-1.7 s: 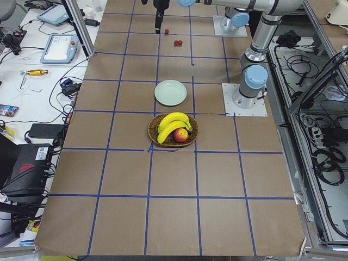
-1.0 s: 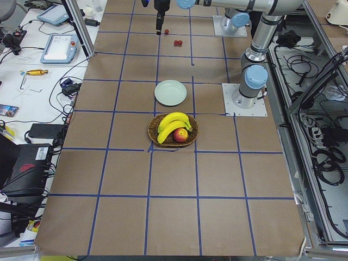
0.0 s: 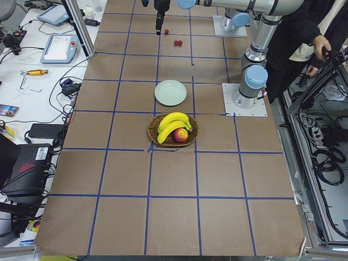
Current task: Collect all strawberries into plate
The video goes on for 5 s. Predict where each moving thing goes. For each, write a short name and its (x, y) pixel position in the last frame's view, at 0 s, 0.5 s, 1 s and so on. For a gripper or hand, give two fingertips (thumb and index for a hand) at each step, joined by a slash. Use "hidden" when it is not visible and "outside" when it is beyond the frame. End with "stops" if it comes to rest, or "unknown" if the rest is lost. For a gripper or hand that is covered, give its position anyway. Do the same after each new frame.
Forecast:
hand on the left: (330, 50)/(325, 60) (312, 97)/(306, 108) (313, 141)/(304, 152) (319, 163)/(309, 173) outside outside outside outside outside outside outside
hand on the right: (307, 73)/(310, 77) (326, 97)/(329, 100) (335, 136)/(340, 139) (336, 161)/(343, 165) outside outside outside outside outside outside outside
robot's right gripper: outside outside outside outside outside (167, 11)/(167, 3) (167, 24)/(168, 17) (168, 33)/(168, 26) (167, 34)/(167, 29) (166, 35)/(166, 30) (164, 34)/(164, 31)

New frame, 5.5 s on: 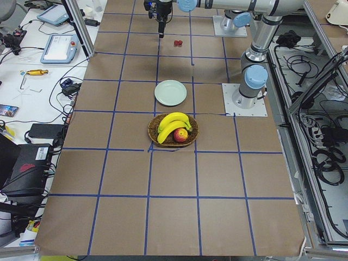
robot's right gripper: (161, 38)/(161, 36) (165, 53)/(165, 50) (170, 63)/(170, 60) (169, 61)/(169, 54) (170, 45)/(169, 38) (175, 43)/(174, 34) (177, 46)/(176, 38) (177, 46)/(177, 40) (173, 45)/(173, 41) (170, 49)/(170, 46) (173, 62)/(173, 58)

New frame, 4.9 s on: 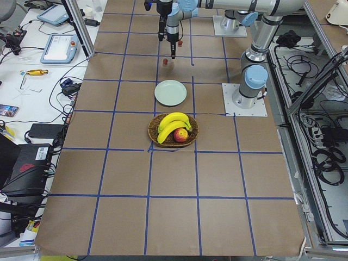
robot's right gripper: (173, 59)/(173, 56) (175, 66)/(175, 63) (175, 64)/(174, 57) (176, 47)/(175, 39) (184, 43)/(181, 36) (184, 46)/(181, 39) (183, 47)/(181, 40) (181, 47)/(180, 43) (177, 47)/(176, 44) (177, 56)/(177, 54) (176, 62)/(176, 60)

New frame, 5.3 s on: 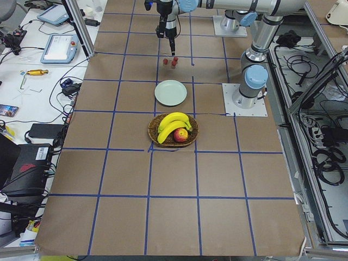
red strawberry: (165, 61) (165, 61) (165, 61) (165, 61) (165, 61) (165, 61) (166, 61) (166, 63) (169, 72) (171, 81) (170, 86)
robot's left gripper: (162, 39)/(163, 29) (162, 41)/(164, 31) (169, 49)/(170, 39) (172, 59)/(173, 49) (166, 64)/(166, 55) (165, 66)/(164, 57) (166, 67)/(166, 60) (166, 64)/(165, 61) (168, 70)/(168, 66) (172, 87)/(173, 83) (172, 91)/(173, 86)
robot's right gripper: (173, 55)/(172, 50) (166, 20)/(166, 13) outside outside stops

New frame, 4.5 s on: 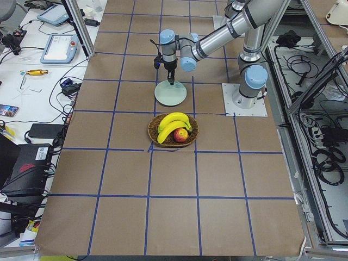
red strawberry: (171, 81) (170, 85) (170, 90) stops
red strawberry: hidden hidden hidden hidden hidden (175, 64) (173, 63) (172, 65) (172, 72) (171, 80) (171, 86)
robot's left gripper: (172, 86)/(173, 82) (172, 91)/(173, 86) (170, 79)/(169, 70) (177, 66)/(169, 59) (180, 65)/(171, 60) (179, 68)/(171, 63) (177, 66)/(173, 64) (173, 68)/(170, 66) (172, 82)/(170, 79) (173, 88)/(171, 85) (173, 78)/(166, 71)

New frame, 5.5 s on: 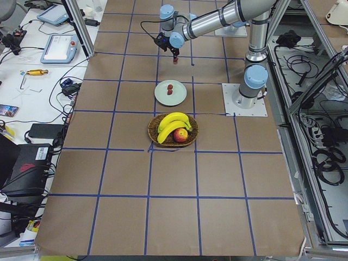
red strawberry: (176, 59) (176, 59) (176, 59) (176, 59) (174, 64) (173, 73) (171, 81) (173, 87) (179, 91) stops
robot's left gripper: (175, 59)/(166, 53) (179, 60)/(173, 54) (181, 63)/(176, 57) (178, 62)/(175, 58) (177, 61)/(175, 59) (175, 63)/(173, 61) (173, 79)/(171, 77) (172, 94)/(171, 91) (173, 96)/(170, 90) (162, 73)/(159, 63) (158, 40)/(158, 30)

